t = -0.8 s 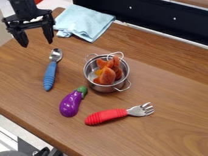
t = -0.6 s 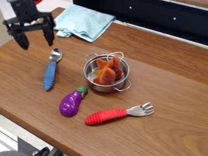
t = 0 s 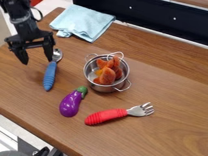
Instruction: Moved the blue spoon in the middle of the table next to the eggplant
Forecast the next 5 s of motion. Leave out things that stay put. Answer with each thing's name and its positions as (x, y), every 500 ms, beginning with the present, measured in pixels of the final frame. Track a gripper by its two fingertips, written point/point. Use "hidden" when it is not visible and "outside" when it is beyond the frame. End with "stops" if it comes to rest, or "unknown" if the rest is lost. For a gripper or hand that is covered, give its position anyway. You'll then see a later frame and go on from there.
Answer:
blue-handled spoon: (52, 68) (51, 68) (44, 69) (41, 61) (39, 49) (52, 40) (60, 47) (50, 69) (46, 93) (51, 92) (52, 92)
black robot gripper: (26, 64)/(50, 61) (33, 74)/(55, 71) (35, 74)/(50, 72) (36, 65)/(47, 65) (36, 51)/(46, 53) (49, 42)/(58, 46) (56, 48)/(65, 52) (46, 70)/(55, 74) (40, 93)/(51, 98) (45, 93)/(56, 97) (41, 87)/(59, 93)

